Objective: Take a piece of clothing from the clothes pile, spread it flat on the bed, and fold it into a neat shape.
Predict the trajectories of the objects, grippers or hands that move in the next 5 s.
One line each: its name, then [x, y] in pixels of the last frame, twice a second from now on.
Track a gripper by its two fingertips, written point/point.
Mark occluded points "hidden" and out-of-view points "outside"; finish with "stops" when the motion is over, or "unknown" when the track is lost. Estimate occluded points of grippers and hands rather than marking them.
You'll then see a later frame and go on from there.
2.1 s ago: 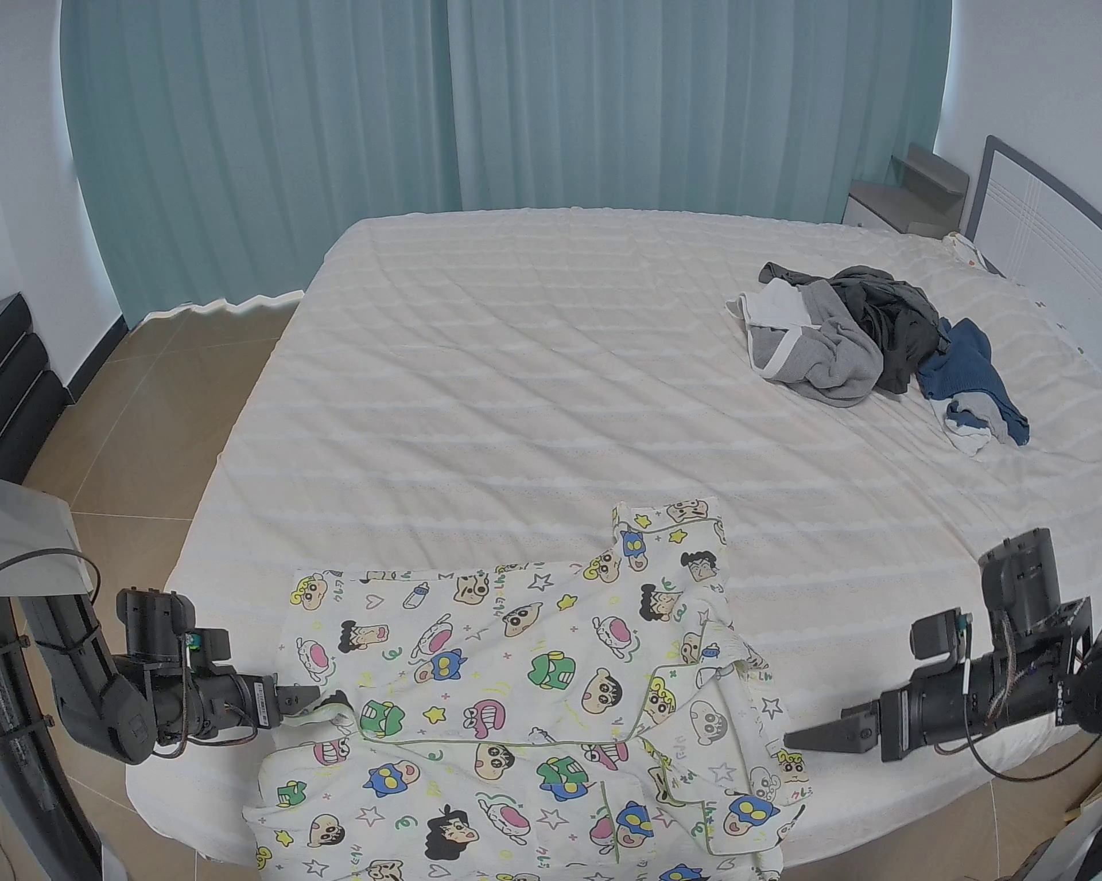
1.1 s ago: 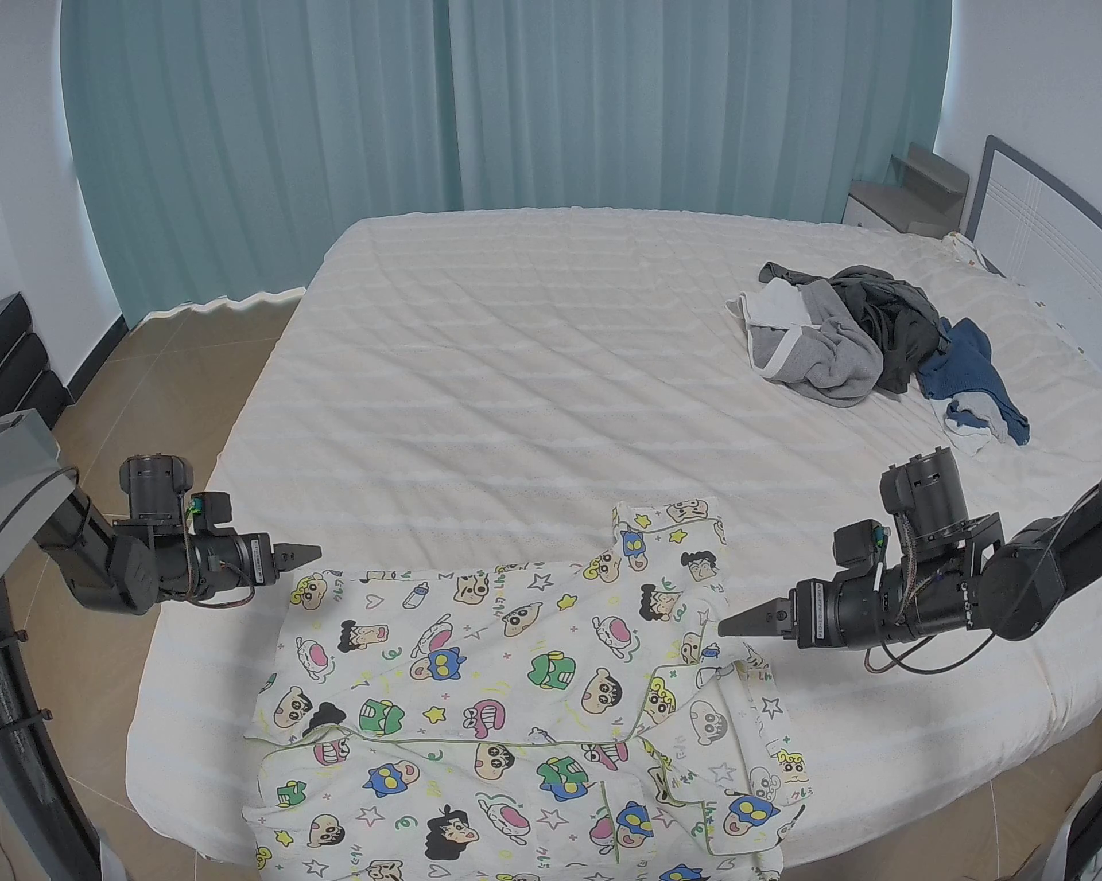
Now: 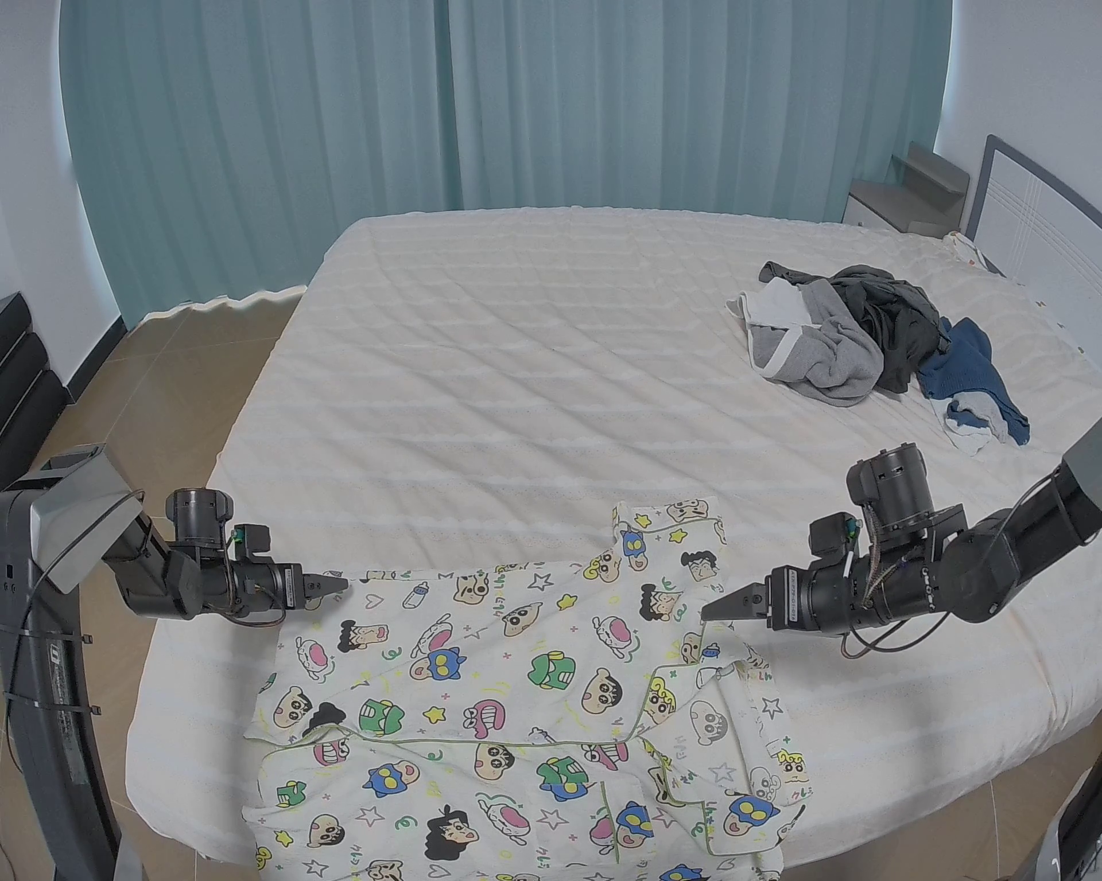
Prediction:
cartoon print pajama shirt: [532, 731] [532, 731] [532, 731] [532, 731] [529, 703] [527, 657] [528, 651] [530, 660] [530, 663] [530, 660] [530, 628]
robot's left gripper: [296, 582]/[340, 581] [321, 588]/[323, 587] [320, 578]/[322, 578] [323, 576]/[325, 575] [308, 517]/[311, 517] [303, 435]/[306, 434] [318, 459]/[320, 458] [297, 484]/[350, 470] [277, 497]/[332, 478] [241, 612]/[297, 592] [239, 751]/[293, 741]
robot's right gripper: [703, 604]/[766, 613] [682, 576]/[748, 587] [658, 545]/[721, 567] [675, 544]/[688, 549] [687, 480]/[689, 481] [708, 414]/[711, 415] [711, 415]/[714, 417] [687, 432]/[744, 461] [707, 474]/[768, 502] [712, 569]/[784, 595] [730, 708]/[808, 719]

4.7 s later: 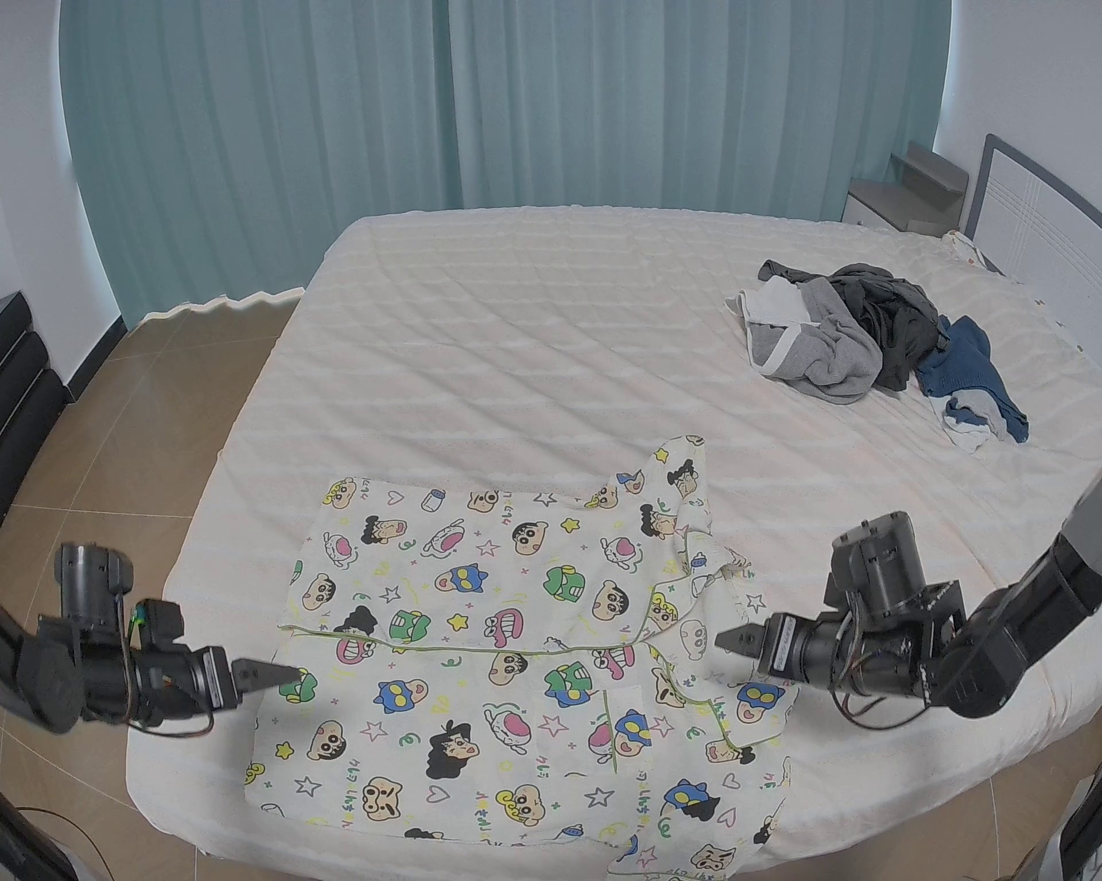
cartoon print pajama shirt: [530, 659] [530, 607] [530, 575] [530, 563] stops
robot's left gripper: [238, 687]/[293, 671] [241, 762]/[294, 753] [241, 722]/[290, 704] [256, 694]/[299, 668] [269, 675]/[316, 643] [277, 675]/[323, 639] [279, 685]/[324, 648] [271, 709]/[318, 672] [274, 699]/[321, 663] [292, 674]/[312, 657] [301, 675]/[303, 673]
robot's right gripper: [718, 626]/[793, 646] [727, 734]/[807, 739] [699, 755]/[781, 753] [677, 725]/[754, 722] [688, 716]/[759, 707] [673, 723]/[743, 715] [660, 728]/[731, 722] [659, 731]/[729, 725] stops

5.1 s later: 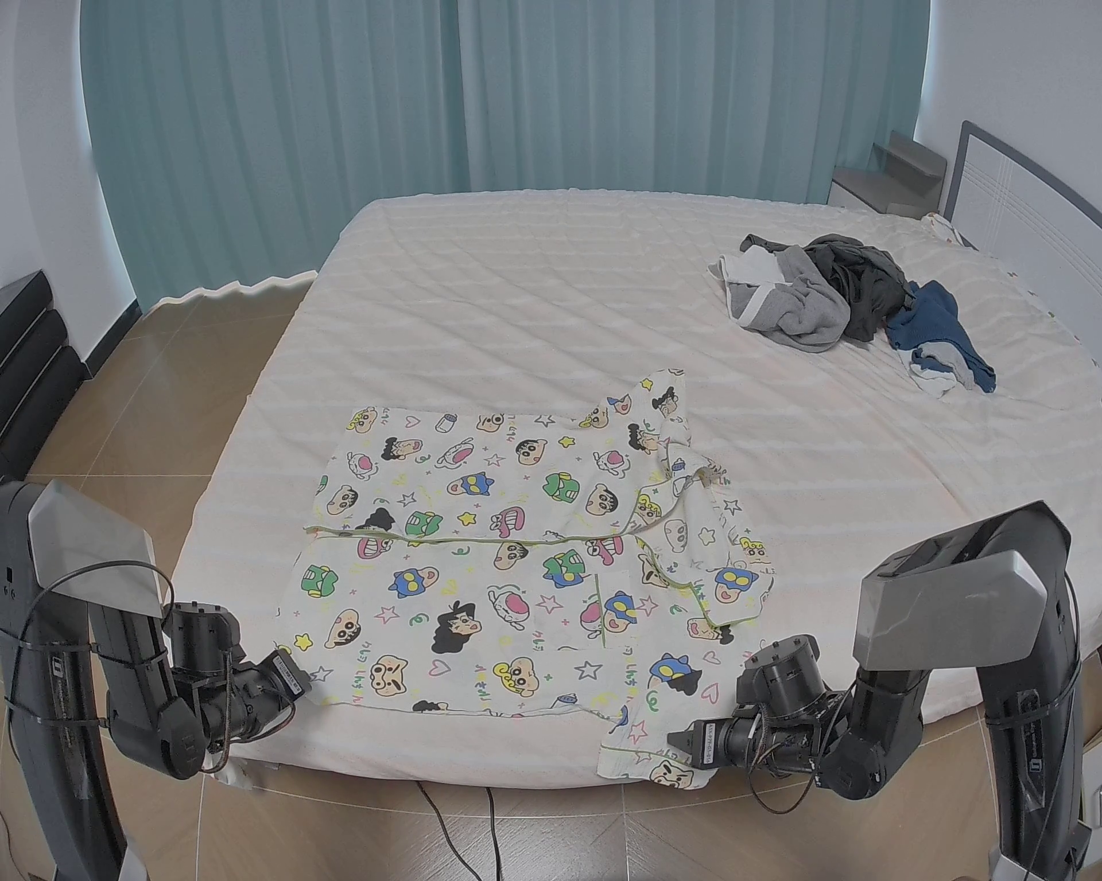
cartoon print pajama shirt: [530, 564] [530, 566] [529, 567] [528, 569] [527, 570] [527, 570] [526, 574] [522, 582] [520, 589] [520, 587] [520, 576]
robot's left gripper: [300, 677]/[302, 675] [299, 681]/[302, 679] [292, 690]/[294, 689] [291, 695]/[294, 694] [291, 696]/[294, 694] [292, 697]/[294, 695] [290, 707]/[292, 706] [281, 721]/[284, 720] [285, 739]/[288, 738] [283, 718]/[286, 717] [280, 653]/[282, 652]
robot's right gripper: [667, 726]/[711, 722] [699, 723]/[703, 723] [711, 743]/[715, 743] [695, 740]/[724, 736] [654, 748]/[726, 735] [658, 741]/[706, 733] [696, 745]/[700, 744] [704, 754]/[708, 753] [709, 768]/[713, 767] [694, 758]/[698, 757] [682, 695]/[687, 695]

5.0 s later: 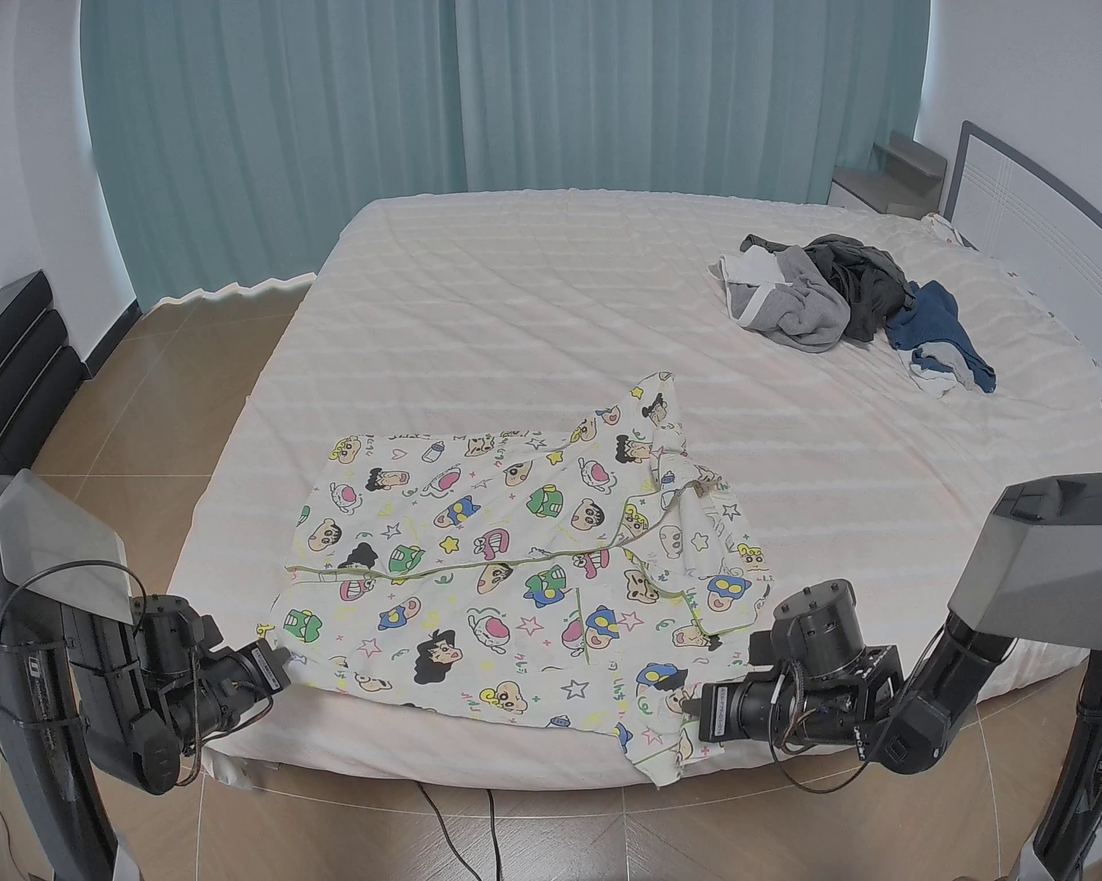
cartoon print pajama shirt: [520, 576] [520, 554] [520, 539] [520, 530] stops
robot's left gripper: [280, 653]/[282, 652] [283, 595]/[286, 593] [294, 556]/[297, 554] [305, 528]/[308, 526] [313, 529]/[315, 527] [312, 531]/[320, 525] [279, 546]/[328, 508] [258, 572]/[309, 530] [254, 622]/[288, 562] [253, 648]/[284, 589] [257, 661]/[289, 603]
robot's right gripper: [682, 695]/[687, 695] [688, 603]/[692, 604] [693, 530]/[697, 531] [699, 506]/[702, 508] [708, 506]/[711, 507] [710, 507]/[720, 512] [691, 494]/[751, 520] [695, 476]/[755, 514] [624, 551]/[694, 590] [605, 567]/[667, 627] [616, 553]/[672, 614]

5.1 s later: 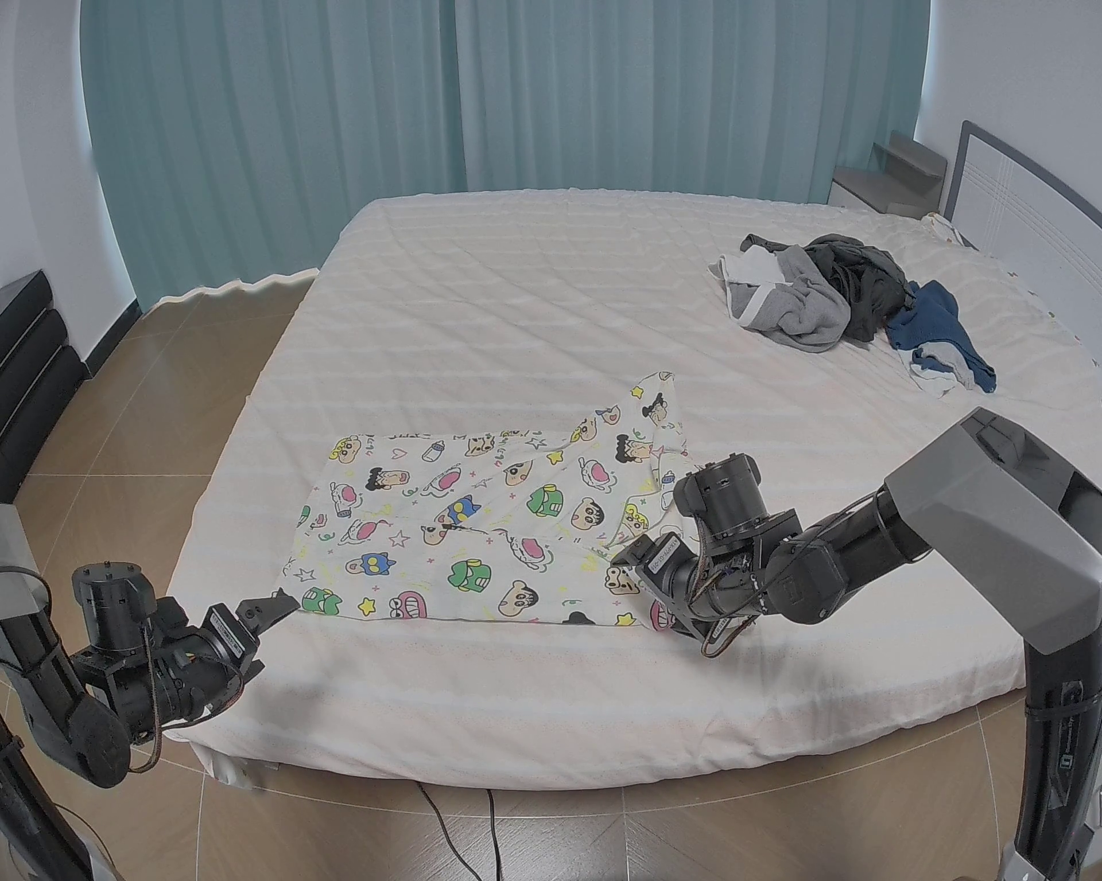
robot's right gripper: [615, 553]/[671, 614] [646, 580]/[649, 583] [623, 594]/[626, 596] [639, 585]/[648, 593] [643, 539]/[700, 595] [650, 525]/[701, 585] [663, 541]/[689, 572] [677, 557]/[679, 559] [678, 573]/[681, 575] [669, 599]/[672, 602] [661, 606]/[663, 609]

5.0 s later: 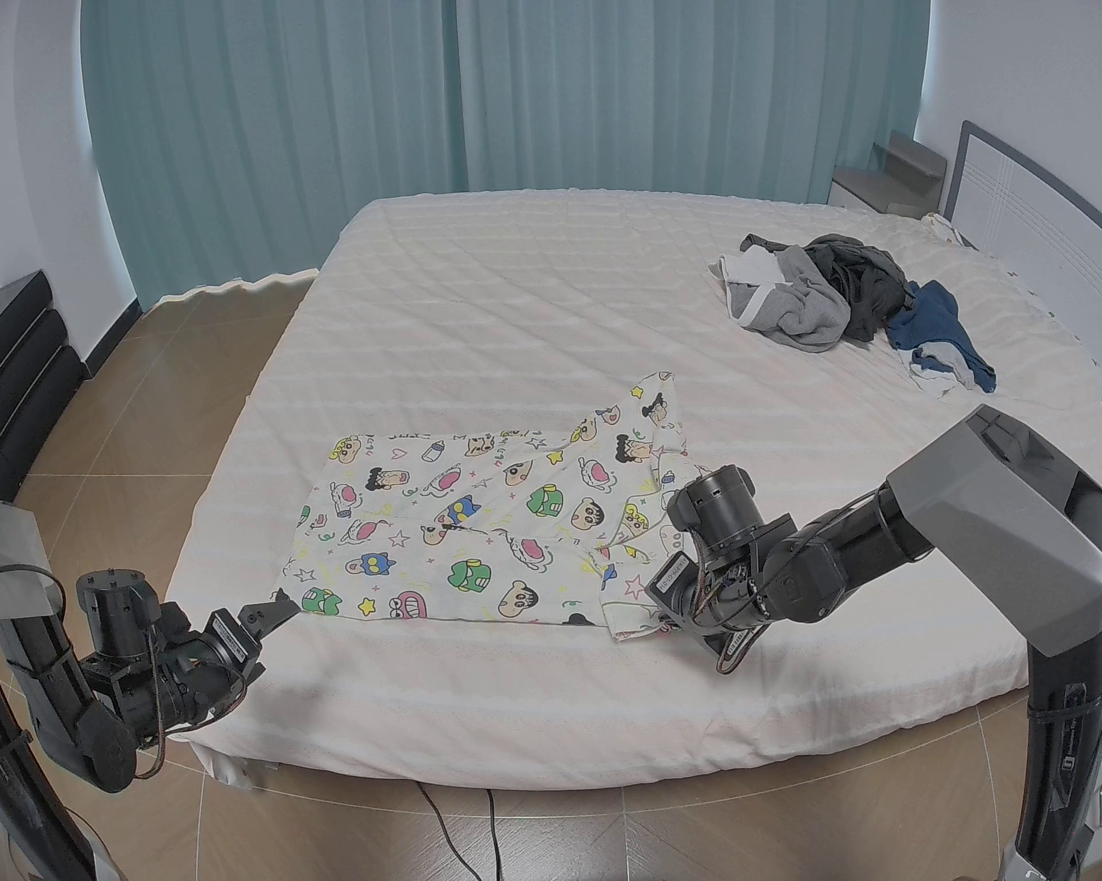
cartoon print pajama shirt: [520, 530] [520, 530] [520, 530] [520, 530] [520, 530] [520, 539] [519, 576] [518, 611] [518, 627] stops
robot's left gripper: [258, 664]/[290, 608] [260, 667]/[292, 611] [261, 669]/[294, 613] [250, 620]/[283, 570] [250, 585]/[303, 569] [245, 576]/[296, 557] [239, 548]/[290, 531] [237, 551]/[289, 538] [242, 571]/[294, 578] [250, 592]/[293, 603] [272, 621]/[313, 631]
robot's right gripper: [661, 606]/[663, 609] [641, 593]/[705, 649] [647, 540]/[711, 601] [678, 536]/[737, 593] [669, 555]/[736, 614] [666, 579]/[738, 635] [669, 584]/[742, 640] [680, 590]/[754, 644] [689, 603]/[764, 652] [693, 611]/[768, 659] [686, 616]/[763, 663]

